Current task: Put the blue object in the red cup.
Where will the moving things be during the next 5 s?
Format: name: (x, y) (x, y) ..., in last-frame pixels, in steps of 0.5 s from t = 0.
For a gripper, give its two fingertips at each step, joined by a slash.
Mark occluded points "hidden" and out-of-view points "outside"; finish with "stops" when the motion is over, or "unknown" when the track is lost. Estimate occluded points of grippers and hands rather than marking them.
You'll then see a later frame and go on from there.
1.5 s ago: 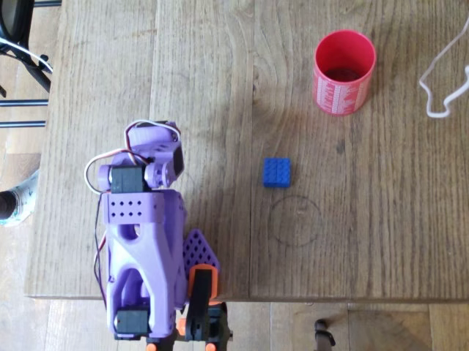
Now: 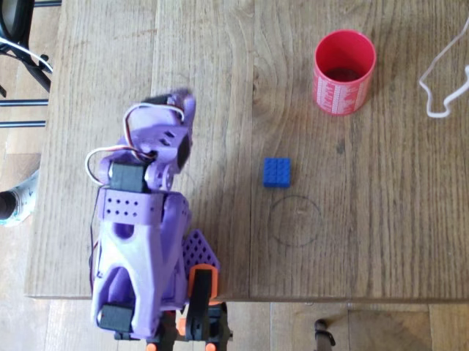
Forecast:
blue toy brick: (277, 173) (277, 173) (277, 173) (277, 173) (277, 173) (277, 173) (277, 173) (277, 173) (277, 173) (280, 173) (298, 173)
purple robot gripper: (188, 97)/(185, 91) (223, 109)/(225, 105) (259, 121)/(266, 119) (270, 130)/(279, 128) (265, 136)/(273, 134) (266, 142)/(274, 141) (267, 149)/(276, 147) (267, 158)/(287, 154) (264, 170)/(313, 160) (266, 179)/(331, 166) (285, 177)/(318, 175)

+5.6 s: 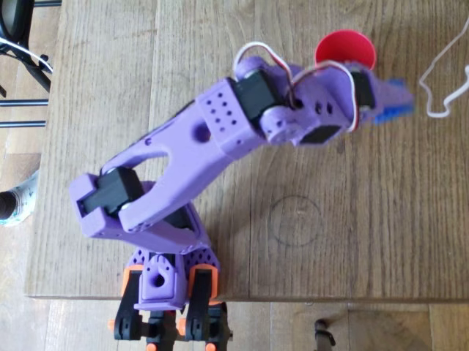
blue toy brick: (391, 102) (355, 19) (291, 23) (310, 20) (346, 43) (347, 77) (337, 82) stops
purple robot gripper: (396, 110)/(413, 97) (355, 30)/(373, 4) (283, 38)/(304, 6) (302, 35)/(322, 6) (334, 49)/(362, 16) (322, 57)/(369, 2) (322, 57)/(367, 1) (302, 41)/(312, 31) (186, 17)/(187, 10) (142, 50)/(140, 43) (164, 95)/(163, 88)

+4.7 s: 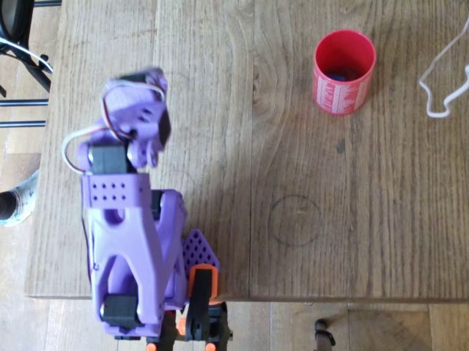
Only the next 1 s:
purple robot gripper: (159, 78)/(157, 71) (168, 106)/(167, 99) (177, 134)/(176, 127)

